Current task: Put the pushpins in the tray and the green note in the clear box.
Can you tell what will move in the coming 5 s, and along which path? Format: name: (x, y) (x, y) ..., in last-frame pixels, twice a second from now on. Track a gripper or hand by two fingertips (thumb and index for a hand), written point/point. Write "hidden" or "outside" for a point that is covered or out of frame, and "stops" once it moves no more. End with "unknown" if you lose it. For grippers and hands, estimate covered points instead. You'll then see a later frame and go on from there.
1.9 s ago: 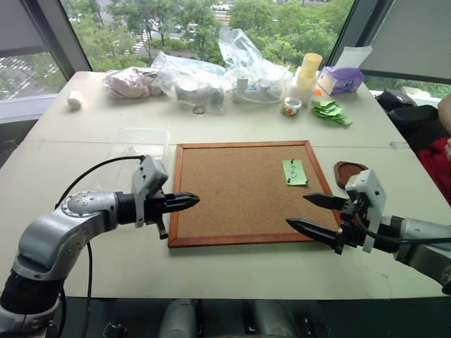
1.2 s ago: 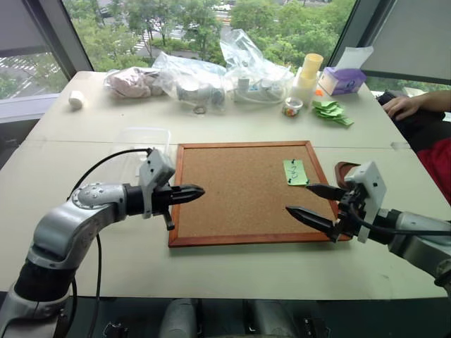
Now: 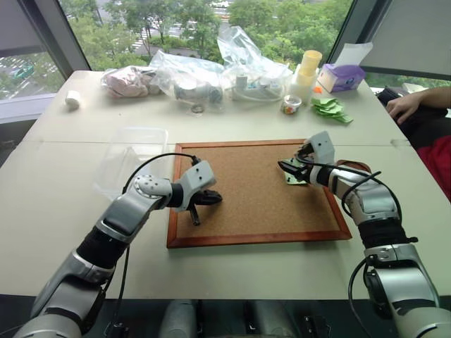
small pushpin: (292, 161) (291, 160) (303, 143) (332, 159) (350, 174) hidden hidden hidden hidden hidden hidden
blue pushpin: hidden hidden (307, 180) (306, 180) (305, 180) (305, 180) (305, 180) (317, 174) (338, 166) (351, 167) (342, 174)
right gripper: (278, 162)/(297, 154) (287, 157)/(291, 156) (300, 142)/(303, 139) (329, 157)/(333, 155) (338, 166)/(351, 163) (318, 171)/(332, 167) (298, 176)/(313, 171) (312, 172)/(318, 170) (334, 164)/(339, 162) (348, 165)/(353, 163) (342, 166)/(363, 162)

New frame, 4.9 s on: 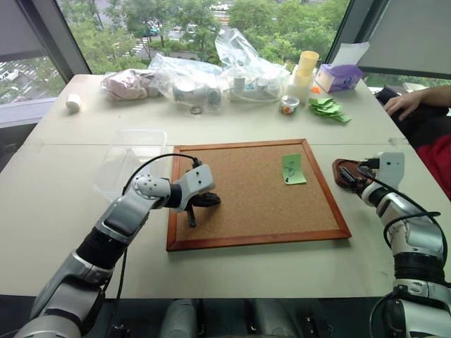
green paper note: (293, 170) (293, 170) (293, 170) (293, 170) (292, 170) (296, 153) (294, 139) (286, 134) (278, 133) (271, 135) (256, 139)
dark pushpin: (287, 180) (287, 180) (287, 180) (287, 180) (286, 180) (289, 164) (286, 154) (279, 151) (274, 148) (272, 143) (280, 141)
left gripper: (221, 201)/(218, 199) (221, 201)/(218, 199) (221, 201)/(218, 199) (221, 201)/(219, 199) (220, 202)/(218, 199) (220, 202)/(218, 199) (235, 167)/(222, 151) (268, 143)/(250, 134) (285, 135)/(275, 132) (283, 135)/(279, 133) (267, 136)/(263, 135)
right gripper: (340, 168)/(359, 164) (350, 156)/(377, 154) (322, 161)/(348, 155) (287, 176)/(311, 166) (278, 182)/(290, 175) (286, 164)/(290, 162) (284, 154)/(287, 151) (276, 151)/(280, 148) (271, 149)/(274, 146) (270, 143)/(272, 141) (277, 141)/(280, 138)

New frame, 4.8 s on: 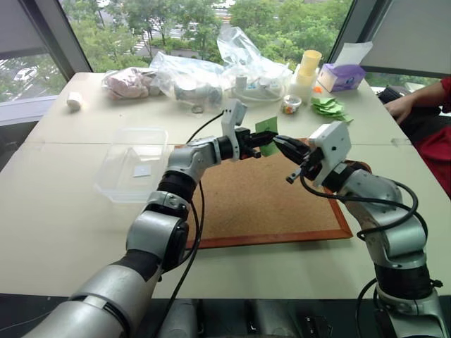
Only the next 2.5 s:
green paper note: (267, 137) (239, 143) (210, 149) (211, 169) (217, 179) (186, 148)
dark pushpin: (275, 139) (288, 145) (301, 152) (342, 161) (349, 172) hidden
left gripper: (278, 134)/(275, 132) (249, 140)/(246, 138) (220, 147)/(217, 145) (223, 167)/(219, 165) (229, 178)/(226, 175) (196, 146)/(193, 144)
right gripper: (272, 139)/(275, 136) (285, 145)/(288, 142) (298, 152)/(302, 149) (340, 160)/(343, 157) (343, 167)/(355, 162) (301, 165)/(320, 150)
human hand: (397, 125)/(390, 118) (398, 127)/(391, 121) (398, 128)/(392, 124) (399, 130)/(393, 126) (404, 134)/(398, 130) (408, 140)/(403, 137)

